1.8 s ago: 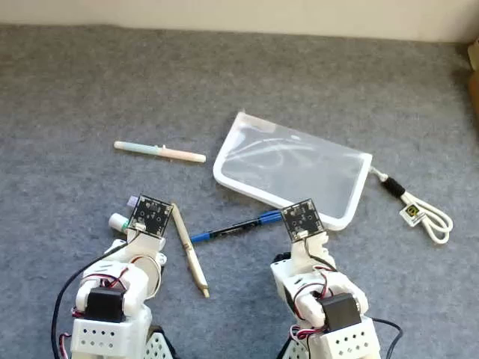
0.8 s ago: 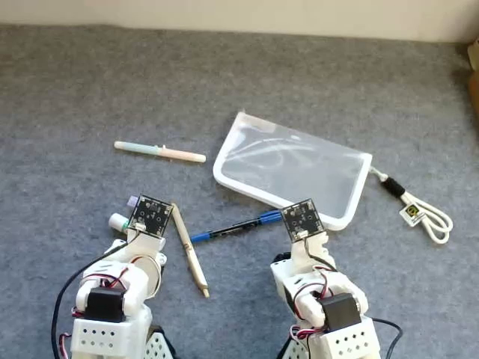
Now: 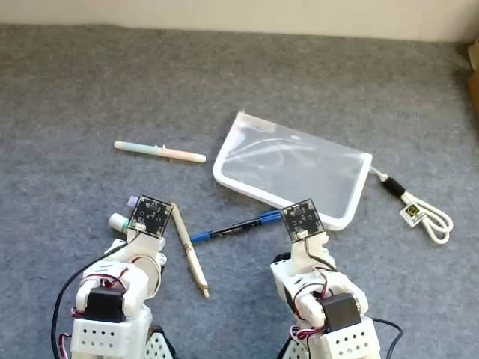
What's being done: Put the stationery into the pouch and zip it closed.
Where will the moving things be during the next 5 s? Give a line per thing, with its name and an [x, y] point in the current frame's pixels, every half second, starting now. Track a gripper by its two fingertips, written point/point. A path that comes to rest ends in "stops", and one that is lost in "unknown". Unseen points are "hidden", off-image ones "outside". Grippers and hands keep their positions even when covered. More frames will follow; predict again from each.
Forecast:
translucent zipper pouch: [293, 171] [293, 171] [293, 171] [293, 171] [293, 171] [293, 171] [293, 171] [293, 171] [295, 161] [303, 129] [281, 109]
right gripper: [288, 254]/[295, 252] [311, 241]/[318, 240] [345, 232]/[353, 233] [374, 217]/[382, 218] [385, 192]/[401, 190] [387, 181]/[408, 174] [386, 187]/[405, 178] [388, 190]/[400, 183] [391, 156]/[400, 151] [386, 93]/[396, 90] [315, 59]/[326, 55]

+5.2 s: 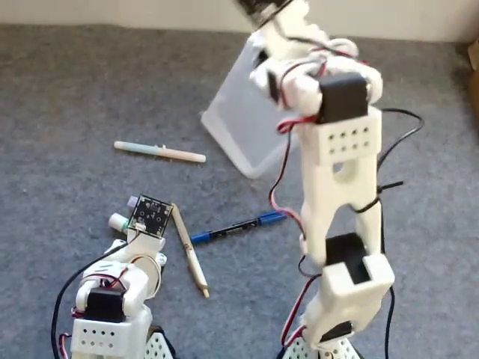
translucent zipper pouch: [263, 107] [259, 130] [254, 145] [249, 159] [242, 157] [237, 155] [236, 142] [237, 147] [237, 153] stops
left gripper: [135, 248]/[141, 250] [135, 248]/[141, 250] [135, 248]/[141, 250] [135, 248]/[141, 250] [134, 245]/[140, 247] [109, 228]/[117, 229] [91, 190]/[120, 187] [102, 173]/[141, 171] [127, 180]/[170, 181] [147, 194]/[192, 199] [162, 203]/[207, 212]
right gripper: [271, 54]/[281, 49] [248, 104]/[258, 97] [235, 134]/[245, 127] [224, 160]/[234, 152] [220, 172]/[229, 164] [215, 172]/[224, 164] [212, 188]/[220, 180] [211, 197]/[219, 189] stops

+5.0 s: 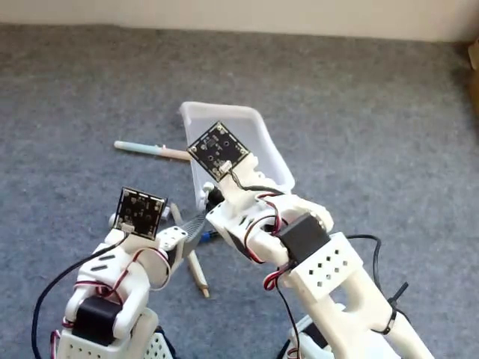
translucent zipper pouch: [237, 155] [233, 154] [228, 153] [225, 155] [232, 159] [246, 163] [247, 175] [256, 192] [267, 205] [266, 208] [265, 211]
left gripper: [162, 203]/[207, 212] [163, 197]/[194, 203] [165, 191]/[181, 194] [165, 184]/[170, 185] [161, 181]/[166, 181] [156, 182]/[183, 185] [150, 183]/[189, 188] [156, 185]/[193, 191] [177, 190]/[192, 197] [172, 193]/[196, 205] [168, 196]/[199, 212]
right gripper: [210, 198]/[218, 190] [214, 201]/[222, 193] [218, 204]/[226, 195] [229, 200]/[237, 191] [262, 185]/[271, 178] [272, 184]/[281, 177] [257, 213]/[266, 205] [262, 236]/[270, 226] [258, 248]/[266, 237] [260, 254]/[268, 243] [261, 260]/[269, 248]

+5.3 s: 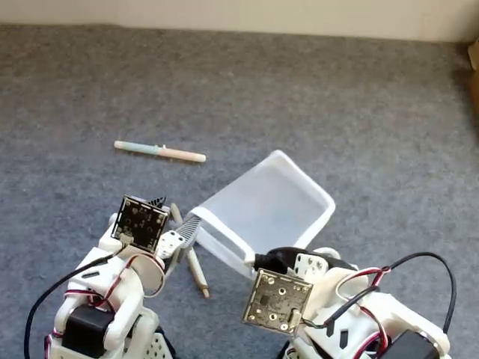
translucent zipper pouch: [264, 213] [241, 207] [217, 201] [191, 190] [154, 166] [120, 161] [118, 162] stops
left gripper: [165, 197]/[201, 216] [158, 197]/[183, 210] [150, 196]/[165, 203] [136, 194]/[142, 196] [94, 188]/[100, 189] [62, 192]/[69, 191] stops
right gripper: [262, 264]/[269, 251] [261, 261]/[279, 236] [260, 258]/[288, 220] [257, 251]/[294, 206] [248, 222]/[287, 193] [242, 179]/[283, 170] [242, 189]/[276, 198] [248, 198]/[278, 206] [255, 207]/[280, 214] [258, 210]/[281, 216] [256, 205]/[281, 210]

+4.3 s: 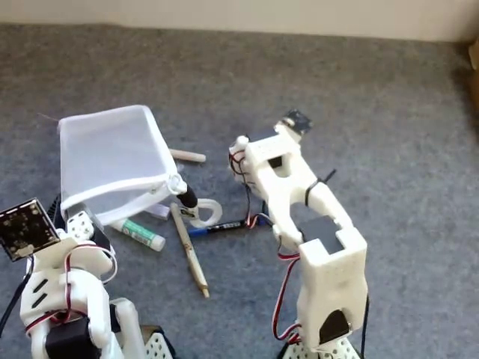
blue and black marker: [237, 224] [237, 224] [237, 224] [237, 224] [237, 224] [237, 224] [237, 224] [242, 236] [242, 227] [235, 190] [228, 153]
left gripper: [60, 192]/[67, 191] [60, 193]/[67, 192] [61, 193]/[68, 192] [61, 194]/[68, 192] [61, 194]/[68, 192] [61, 194]/[68, 192] [61, 194]/[68, 192] [61, 194]/[68, 192] [61, 194]/[68, 192] [66, 180]/[73, 179] [71, 167]/[78, 166]
right gripper: [258, 212]/[281, 218] [257, 207]/[281, 212] [255, 201]/[280, 206] [254, 198]/[280, 202] [267, 203]/[290, 211] [266, 210]/[283, 221] [266, 214]/[275, 224] [262, 203]/[272, 209] [256, 191]/[266, 197] [245, 151]/[259, 154] [234, 111]/[252, 110]

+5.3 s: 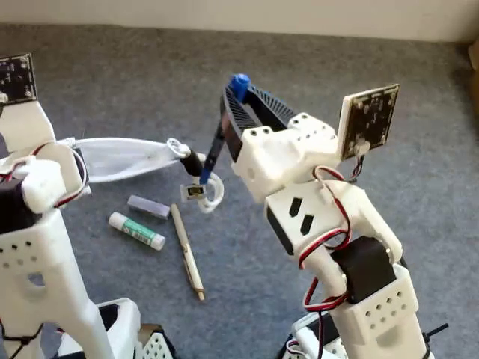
translucent zipper pouch: [123, 159] [123, 158] [123, 156] [123, 156] [123, 156] [123, 156] [123, 156] [120, 156] [103, 157] [86, 158] [77, 159]
blue and black marker: [223, 131] [185, 125] [148, 119] [130, 124] [126, 136] [121, 149] [112, 157] hidden hidden hidden hidden
left gripper: [73, 159]/[81, 159] [74, 157]/[82, 157] [75, 155]/[83, 155] [76, 155]/[83, 155] [76, 155]/[83, 155] [76, 155]/[83, 155] [76, 155]/[83, 155] [72, 156]/[80, 156] [56, 163]/[63, 162] [40, 169]/[46, 167] [32, 172]/[39, 170]
right gripper: [228, 87]/[248, 85] [185, 88]/[207, 83] [143, 89]/[165, 82] [120, 101]/[142, 92] [111, 120]/[129, 109] [103, 139]/[118, 126] [92, 149]/[108, 131] [98, 150]/[119, 125] [121, 150]/[143, 131] [144, 150]/[167, 137] [154, 155]/[173, 143]

